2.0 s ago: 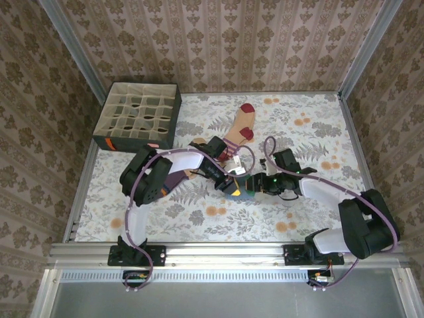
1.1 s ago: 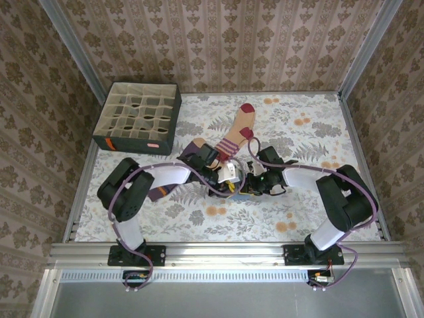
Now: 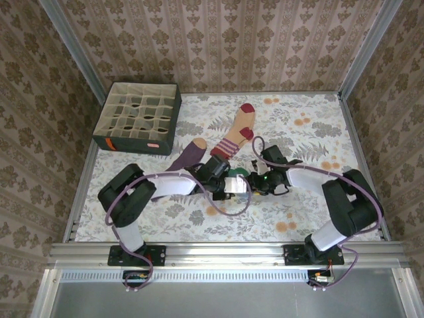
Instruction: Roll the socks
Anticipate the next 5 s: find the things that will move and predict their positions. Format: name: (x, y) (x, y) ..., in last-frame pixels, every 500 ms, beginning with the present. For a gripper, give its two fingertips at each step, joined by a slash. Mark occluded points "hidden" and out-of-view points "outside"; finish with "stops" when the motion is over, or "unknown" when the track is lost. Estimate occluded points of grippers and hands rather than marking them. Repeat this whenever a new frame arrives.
robot's left gripper: (235, 191)/(235, 192) (238, 193)/(238, 194) (235, 191)/(235, 196) (233, 189)/(233, 199) (237, 189)/(237, 195) (237, 187)/(237, 188) (236, 184)/(236, 184) (235, 183)/(235, 183) (236, 185)/(236, 185) (235, 184)/(235, 187) (234, 180)/(234, 188)
robot's right gripper: (243, 190)/(248, 191) (247, 189)/(255, 191) (243, 189)/(244, 189) (242, 189)/(242, 189) (242, 190)/(243, 190) (248, 184)/(258, 187) (245, 184)/(255, 187) (241, 184)/(248, 186) (244, 181)/(253, 184) (241, 183)/(243, 183) (240, 183)/(241, 183)

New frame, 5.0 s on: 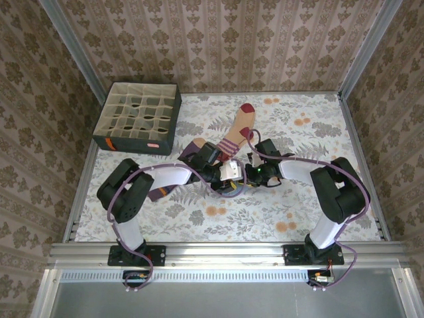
blue and green sock: (234, 183) (234, 182) (235, 180) (232, 179) (228, 178) (225, 176) (223, 176) (220, 176) (223, 173) (222, 163) (192, 132)
robot's left gripper: (234, 180)/(234, 188) (231, 182)/(232, 193) (232, 183)/(232, 188) (229, 180)/(229, 180) (224, 177)/(224, 177) (221, 175)/(221, 175) (220, 175)/(220, 175) (219, 173)/(219, 173) (204, 160)/(213, 170) (181, 142)/(198, 153) (143, 134)/(157, 134)
robot's right gripper: (240, 183)/(241, 183) (239, 183)/(241, 183) (240, 182)/(242, 183) (248, 177)/(259, 180) (241, 176)/(252, 182) (230, 172)/(241, 179) (223, 165)/(234, 173) (225, 166)/(225, 166) (228, 161)/(228, 161) (225, 152)/(225, 152) (189, 115)/(189, 115)

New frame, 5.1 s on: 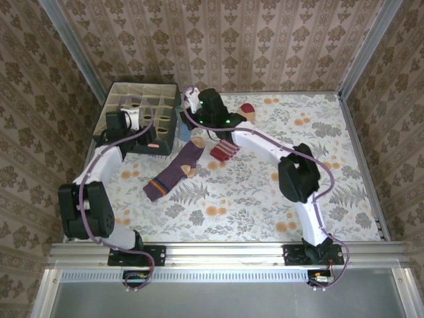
blue and green sock: (184, 125) (168, 119) (164, 123) (160, 130) (158, 136) (158, 139) (157, 143) (155, 144) stops
fabric organizer box with compartments: (138, 117) (138, 119) (137, 122) (135, 125) stops
robot's left gripper: (142, 132)/(153, 131) (147, 136)/(153, 136) (146, 144)/(153, 144) (145, 146)/(151, 145) (144, 146)/(149, 146) (144, 147)/(149, 146) (141, 147)/(145, 146) (140, 147)/(144, 145) stops
robot's right gripper: (182, 113)/(182, 112) (163, 103)/(163, 103) (159, 112)/(159, 112) (154, 117)/(154, 117) (154, 125)/(154, 125) (154, 123)/(154, 123) (152, 137)/(152, 137) (151, 140)/(152, 138) (152, 149)/(157, 141) (152, 126)/(161, 117) (143, 139)/(147, 136)

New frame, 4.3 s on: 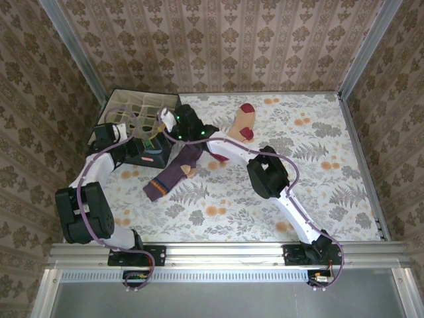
blue and green sock: (152, 145) (152, 145) (152, 146) (154, 144) (157, 142) stops
tan sock with red toe: (237, 134) (237, 134) (237, 134) (237, 134) (237, 134) (237, 134) (237, 134) (237, 134) (235, 150) (233, 165) (234, 164)
robot's left gripper: (138, 147)/(142, 145) (137, 147)/(141, 146) (136, 148)/(140, 146) (137, 148)/(141, 147) (132, 144)/(138, 142) (148, 161)/(153, 160) (181, 164)/(186, 165) (182, 161)/(187, 163) (193, 164)/(198, 169) (214, 183)/(216, 194) (221, 189)/(222, 194)
robot's right gripper: (151, 139)/(159, 129) (152, 134)/(156, 131) (146, 144)/(149, 141) (152, 139)/(156, 136) (153, 132)/(161, 127) (182, 121)/(191, 118) (212, 150)/(221, 145) (216, 162)/(220, 157) (224, 178)/(224, 178) (226, 194)/(226, 194) (227, 193)/(227, 193)

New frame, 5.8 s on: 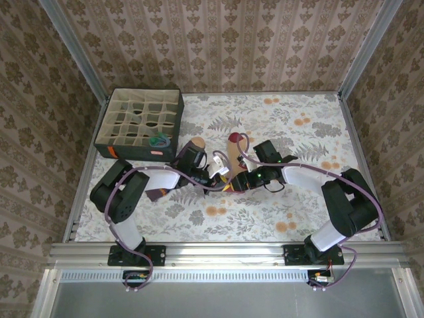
tan sock with red toe: (237, 163) (237, 163) (237, 163) (237, 163) (237, 163) (237, 164) (237, 167) (234, 168) (233, 170) stops
robot's left gripper: (228, 185)/(228, 185) (228, 186)/(228, 186) (224, 184)/(226, 189) (227, 189)/(227, 194) (229, 184)/(229, 191) (232, 188)/(232, 189) (228, 192)/(228, 193) stops
robot's right gripper: (232, 187)/(239, 185) (237, 187)/(242, 186) (241, 187)/(241, 186) (241, 187)/(241, 187) (241, 187)/(241, 187) (240, 187)/(244, 187) (245, 181)/(251, 179) (234, 197)/(239, 186) (236, 203)/(238, 190) (233, 199)/(234, 189) (232, 196)/(232, 196)

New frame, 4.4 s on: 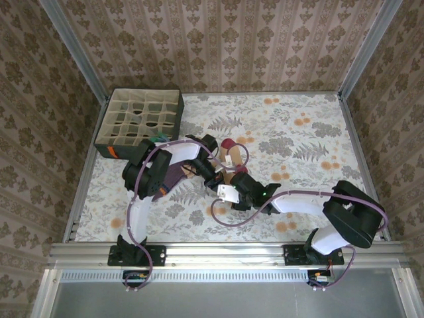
robot's left gripper: (227, 193)/(227, 193) (226, 194)/(226, 195) (217, 183)/(218, 189) (216, 181)/(218, 188) (218, 190)/(219, 198) (221, 191)/(222, 201) (226, 187)/(227, 195) (232, 191)/(232, 192) (235, 191)/(235, 191) stops
robot's right gripper: (233, 200)/(235, 188) (232, 195)/(232, 195) (231, 200)/(231, 200) (233, 203)/(233, 203) (235, 201)/(235, 201) (235, 199)/(235, 199) (234, 199)/(234, 199) (233, 199)/(238, 196) (243, 190)/(250, 189) (242, 189)/(249, 189) (247, 187)/(254, 187)

